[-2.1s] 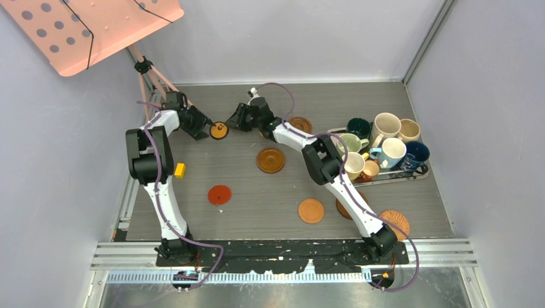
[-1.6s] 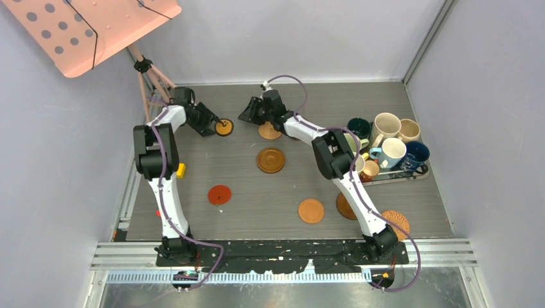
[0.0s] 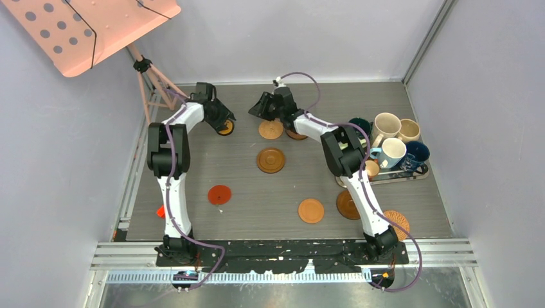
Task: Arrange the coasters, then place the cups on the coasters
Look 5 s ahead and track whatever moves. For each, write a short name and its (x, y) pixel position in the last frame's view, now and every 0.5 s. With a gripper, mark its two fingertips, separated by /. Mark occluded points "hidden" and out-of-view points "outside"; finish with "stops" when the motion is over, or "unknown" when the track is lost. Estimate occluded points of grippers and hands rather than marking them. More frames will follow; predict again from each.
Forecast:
black-rimmed orange coaster: (224, 127) (224, 127) (225, 127) (236, 125) (244, 124) (246, 124) stops
robot's left gripper: (226, 126)/(233, 118) (209, 129)/(214, 121) (214, 126)/(219, 119) (224, 124)/(228, 116) (232, 124)/(238, 116) (235, 126)/(240, 118) (229, 125)/(235, 117) (230, 125)/(235, 118) (233, 124)/(238, 116) (237, 124)/(242, 117) (219, 114)/(230, 105)
robot's right gripper: (249, 112)/(254, 114) (250, 107)/(255, 109) (252, 108)/(257, 110) (258, 109)/(262, 111) (253, 98)/(258, 100) (251, 110)/(255, 112) (249, 112)/(253, 114) (245, 116)/(249, 118) (246, 118)/(250, 119) (253, 103)/(257, 105) (270, 105)/(275, 106)

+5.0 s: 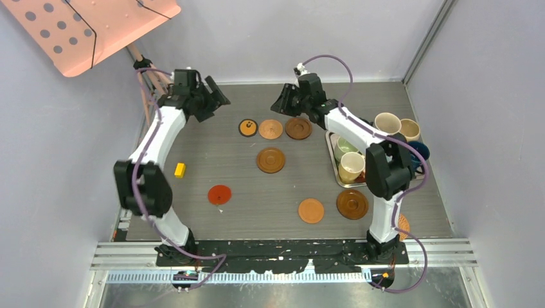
brown wooden coaster: (271, 160) (271, 160) (276, 157) (280, 155) (284, 153) stops
red coaster: (220, 195) (220, 195) (220, 195) (220, 195) (220, 195) (220, 195) (220, 195) (225, 189) (243, 174) (253, 165) (253, 164)
robot's left gripper: (214, 113)/(229, 102) (191, 151)/(216, 146) (197, 184)/(221, 180) (197, 183)/(220, 179) (196, 183)/(219, 178) (196, 188)/(218, 180) (201, 208)/(220, 196) (214, 198)/(226, 187) (235, 184)/(243, 175) (243, 173)/(249, 167) (201, 157)/(215, 152)
robot's right gripper: (271, 109)/(276, 110) (262, 149)/(264, 148) (272, 159)/(274, 158) (277, 156)/(279, 156) (287, 150)/(289, 150) (284, 150)/(287, 150) (278, 146)/(287, 145) (278, 146)/(288, 145) (280, 153)/(290, 152) (275, 167)/(283, 165) (259, 178)/(266, 176)

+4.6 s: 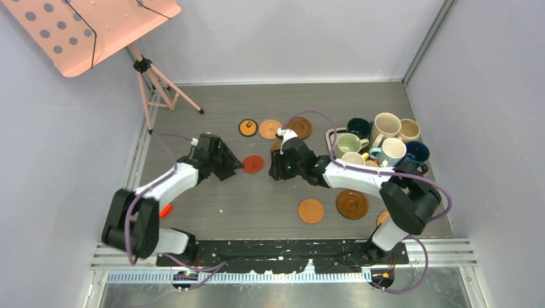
red coaster: (253, 164) (253, 164) (252, 163) hidden hidden hidden (257, 152) stops
plain orange coaster: (311, 210) (311, 210) (311, 210) (311, 210) (311, 210) (311, 210) (311, 210) (311, 210) (292, 207) (266, 202) (237, 191)
robot's left gripper: (234, 171)/(241, 164) (195, 164)/(211, 159) (183, 180)/(209, 177) (181, 181)/(208, 179) stops
robot's right gripper: (270, 173)/(278, 170) (254, 178)/(262, 177) (245, 178)/(253, 178) (245, 169)/(253, 169) (251, 161)/(259, 162) (255, 158)/(263, 159) (267, 158)/(279, 157) (300, 196)/(314, 197) (296, 207)/(308, 208) (262, 203)/(271, 203) (222, 186)/(230, 185)

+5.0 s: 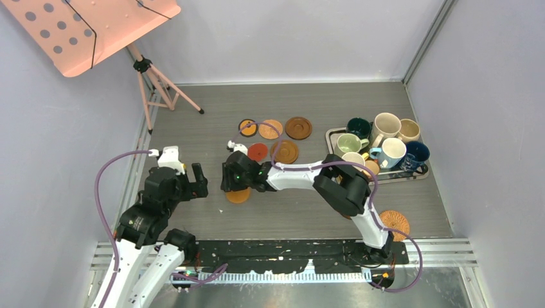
plain orange coaster: (238, 191) (230, 180) (232, 173) (240, 168) (243, 167) stops
brown wooden coaster: (352, 204) (352, 204) (352, 204) (352, 204) (352, 204) (352, 204) (352, 204) (349, 204) (325, 206) (300, 202) (273, 188)
robot's right gripper: (223, 187)/(231, 185) (221, 173)/(229, 171) (229, 165)/(237, 164) (240, 164)/(248, 162) (248, 168)/(258, 165) (292, 185)/(306, 183) (327, 199)/(347, 202) (330, 199)/(350, 203) (322, 201)/(339, 203) (278, 205)/(293, 204) (252, 190)/(267, 187)

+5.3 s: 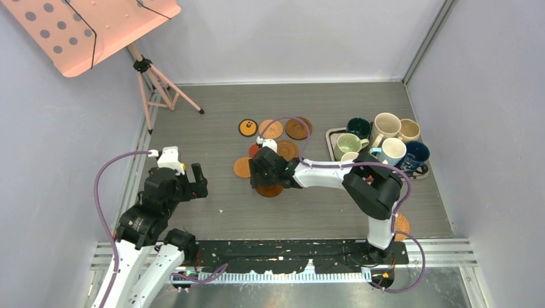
brown wooden coaster: (269, 184) (268, 176) stops
woven rattan coaster: (393, 225) (393, 225) (393, 225) (393, 225) (393, 225) (393, 225) (393, 225) (390, 224) (378, 218) (359, 212) (339, 209)
robot's right gripper: (253, 181)/(267, 178) (253, 173)/(267, 171) (256, 171)/(270, 168) (268, 177)/(283, 174) (318, 199)/(335, 204) (355, 204)/(369, 218) (377, 203)/(385, 220) (376, 206)/(381, 220) (361, 204)/(366, 214) (345, 202)/(349, 210) (320, 204)/(326, 211)

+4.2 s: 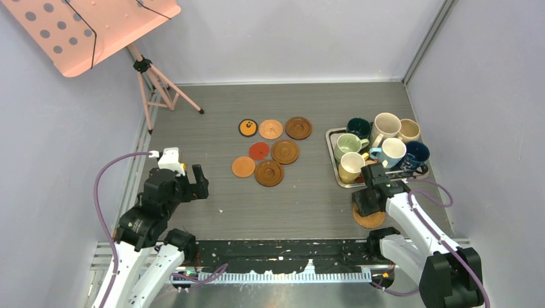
woven rattan coaster: (369, 214) (349, 210) (330, 207) (314, 204) (315, 203) (315, 203) (315, 203) (314, 202) (306, 194) (303, 181) (301, 178)
robot's right gripper: (353, 202)/(357, 211) (333, 202)/(338, 210) (309, 205)/(314, 211) (300, 203)/(305, 208) (298, 199)/(304, 203) (288, 192)/(296, 192) (308, 199)/(316, 198) (302, 198)/(310, 197) (294, 189)/(301, 188) (292, 176)/(299, 175) (290, 173)/(298, 172)

